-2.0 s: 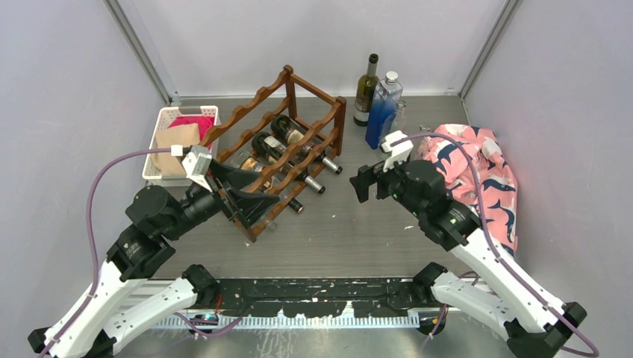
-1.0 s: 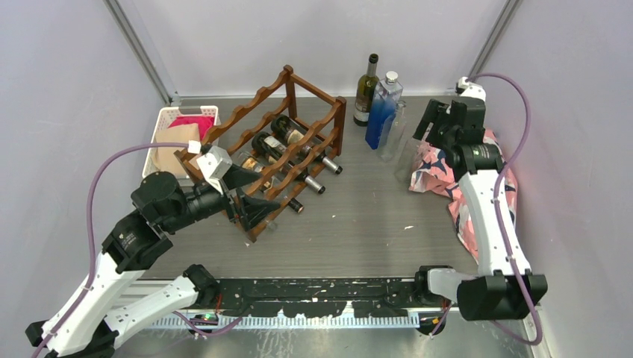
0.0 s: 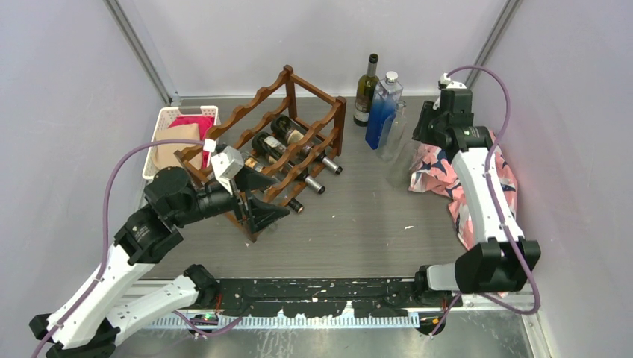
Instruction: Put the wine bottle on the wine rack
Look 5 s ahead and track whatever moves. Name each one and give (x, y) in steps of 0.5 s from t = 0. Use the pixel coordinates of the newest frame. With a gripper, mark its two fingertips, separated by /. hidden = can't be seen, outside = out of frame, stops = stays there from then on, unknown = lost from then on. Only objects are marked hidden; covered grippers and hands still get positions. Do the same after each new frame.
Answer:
clear glass bottle: (407, 159) (368, 191) (348, 213) (346, 213) (345, 213) (345, 213) (337, 225) (326, 251) (317, 260) stops
robot's left gripper: (278, 181)/(291, 207) (317, 219)/(319, 254) (332, 232)/(339, 265) (327, 221)/(344, 247) (326, 213)/(343, 237) (329, 210)/(339, 224) (319, 225)/(326, 242) (309, 250)/(309, 268) (303, 254)/(302, 272) stops
robot's right gripper: (415, 133)/(426, 135) (389, 161)/(398, 163) (372, 188)/(378, 189) (368, 190)/(374, 192) (368, 188)/(373, 190) (367, 188)/(373, 190) (364, 190)/(379, 194) (356, 227)/(366, 204) (351, 248)/(357, 220) (340, 267)/(343, 236) (336, 264)/(338, 237)

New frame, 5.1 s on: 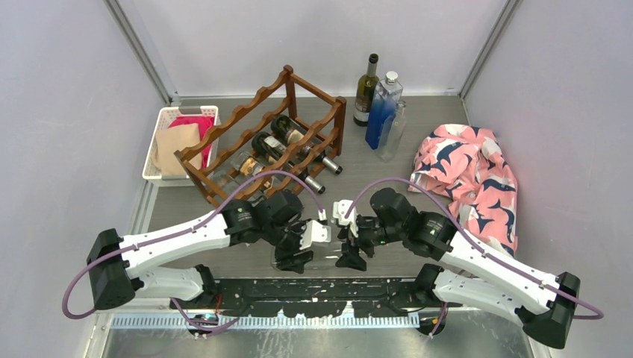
clear glass bottle: (316, 257) (317, 254) (317, 250) (321, 240) (322, 223) (309, 212) (296, 204) (287, 201) (281, 197) (277, 194) (273, 192)
robot's left gripper: (305, 253)/(304, 271) (305, 251)/(304, 269) (311, 239)/(310, 271) (311, 213)/(313, 249) (299, 157)/(315, 188) (271, 131)/(296, 151) (264, 137)/(290, 156) (260, 135)/(286, 155) (258, 136)/(284, 155) (254, 135)/(281, 155) (249, 134)/(277, 153)
robot's right gripper: (336, 263)/(338, 238) (337, 261)/(338, 240) (343, 257)/(347, 237) (356, 252)/(362, 232) (354, 241)/(364, 223) (329, 227)/(340, 211) (316, 220)/(327, 204) (308, 218)/(319, 202) (302, 214)/(313, 199) (296, 212)/(308, 197) (293, 210)/(305, 195)

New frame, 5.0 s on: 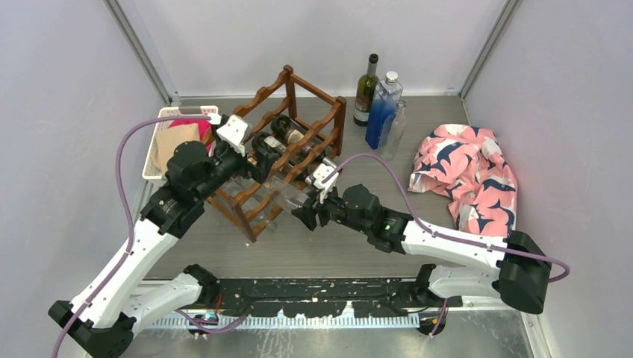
clear glass bottle: (273, 192) (272, 192) (268, 193) (258, 195) (247, 195) (242, 191) (237, 188) (233, 185) stops
robot's left gripper: (248, 134)/(277, 153) (248, 133)/(277, 153) (246, 133)/(275, 152) (242, 132)/(272, 151) (239, 132)/(269, 150) (238, 132)/(269, 150) (234, 131)/(266, 148) (231, 130)/(263, 147) stops
robot's right gripper: (293, 210)/(305, 195) (292, 208)/(305, 193) (288, 209)/(301, 193) (278, 213)/(290, 197) (266, 210)/(279, 194) (256, 205)/(270, 190) (251, 205)/(264, 190) (243, 201)/(258, 185) stops

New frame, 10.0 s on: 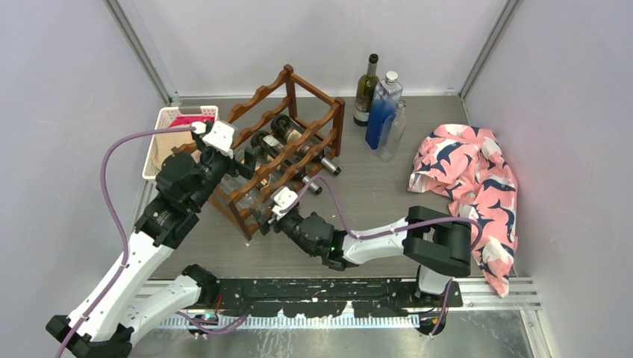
robot's left gripper: (226, 129)/(259, 145) (226, 129)/(259, 145) (225, 129)/(259, 145) (225, 129)/(259, 145) (225, 129)/(259, 145) (226, 129)/(259, 145) (227, 129)/(260, 146) (228, 129)/(260, 146) (230, 130)/(262, 147) (243, 127)/(273, 144) (265, 106)/(277, 113)
robot's right gripper: (251, 208)/(269, 190) (272, 205)/(276, 201) (274, 209)/(276, 207) (267, 208)/(269, 207) (268, 210)/(271, 207) (315, 185)/(329, 178) (400, 123)/(422, 129) (391, 110)/(414, 117) (390, 112)/(411, 117) (396, 109)/(406, 109) (402, 117)/(412, 117)

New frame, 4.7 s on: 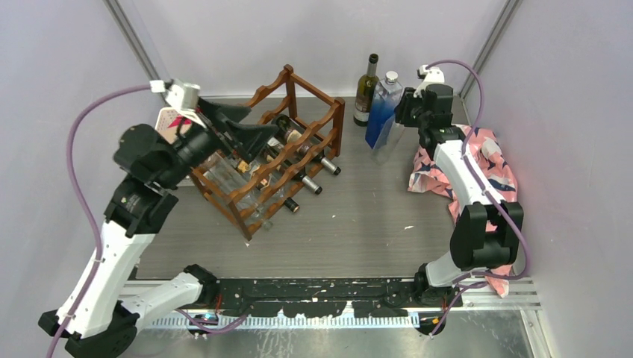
clear glass bottle: (390, 135) (393, 144) (387, 159) (372, 179) (361, 192) (358, 194) (355, 197) (354, 203) (346, 226) (333, 249) (328, 255)
robot's left gripper: (251, 108)/(276, 124) (292, 115)/(301, 118) (305, 116)/(320, 114) (311, 151)/(334, 176) (329, 192)/(338, 224) (343, 206)/(357, 237) (335, 202)/(352, 228) (332, 209)/(341, 224) (318, 234)/(323, 251) (310, 253)/(310, 270) (309, 253)/(309, 270)
robot's right gripper: (397, 110)/(407, 111) (403, 117)/(414, 118) (401, 127)/(411, 128) (397, 147)/(407, 147) (380, 164)/(388, 165) (380, 174)/(387, 177) (379, 175)/(386, 178) (372, 176)/(385, 182) (370, 179)/(391, 178) (361, 232)/(371, 205) (354, 257)/(358, 228)

